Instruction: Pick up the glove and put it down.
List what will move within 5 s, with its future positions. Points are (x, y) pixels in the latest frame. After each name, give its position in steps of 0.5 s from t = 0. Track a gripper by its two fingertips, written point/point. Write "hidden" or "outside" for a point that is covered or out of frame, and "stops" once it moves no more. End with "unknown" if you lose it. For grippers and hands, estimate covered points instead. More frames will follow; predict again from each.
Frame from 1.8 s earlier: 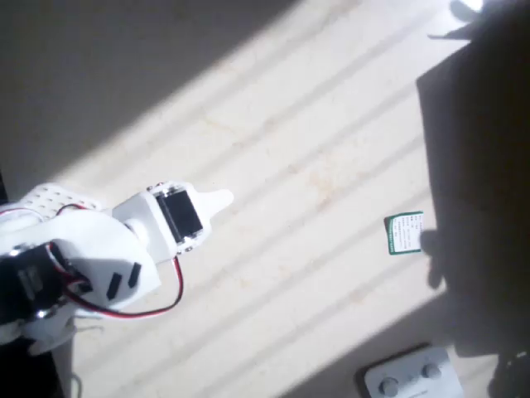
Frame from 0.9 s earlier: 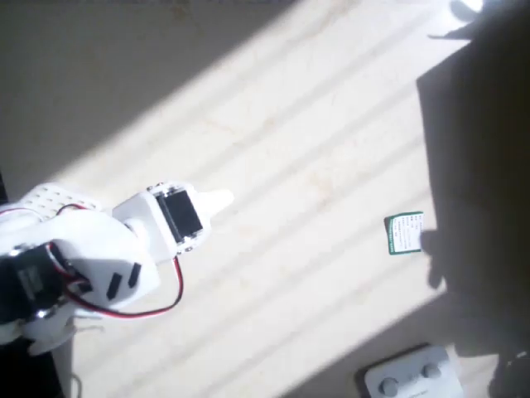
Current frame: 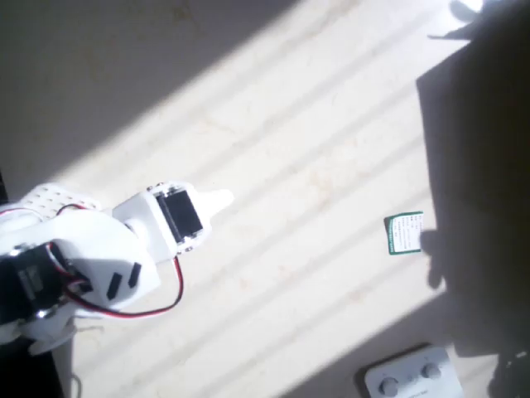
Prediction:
gripper: (224, 199)/(224, 199) (226, 199)/(226, 199) (245, 200)/(245, 200) (349, 73)/(349, 73) outside outside outside outside outside outside (483, 164)/(489, 162)

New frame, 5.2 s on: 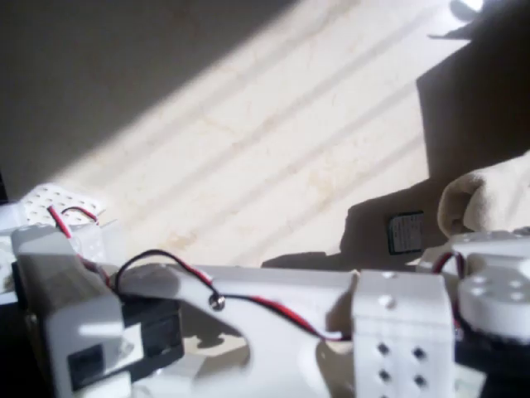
white work glove: (495, 209) (456, 265) (431, 255) (434, 254) (439, 253) hidden (439, 253) (439, 253) (439, 253) (439, 253) hidden
gripper: (489, 247)/(495, 247) (439, 295)/(444, 295) (397, 274)/(401, 274) (399, 275)/(408, 274) (428, 291)/(484, 290) (442, 228)/(517, 211) (420, 127)/(481, 98) (433, 121)/(458, 109) (438, 119)/(438, 119) (454, 120)/(454, 120) (500, 145)/(501, 145)

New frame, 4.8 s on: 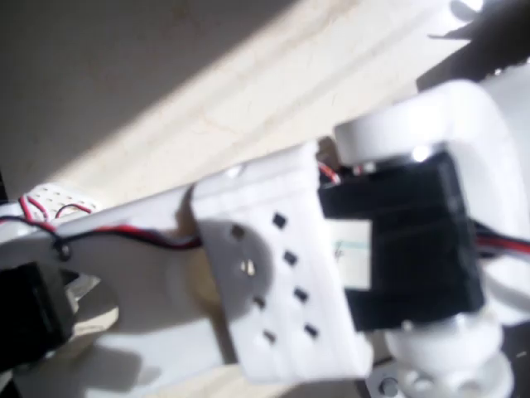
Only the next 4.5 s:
gripper: (481, 132)/(481, 131) (409, 170)/(410, 170) (282, 195)/(282, 195) (262, 198)/(262, 198) (255, 197)/(255, 197) (245, 199)/(245, 199) (223, 204)/(223, 204) stops

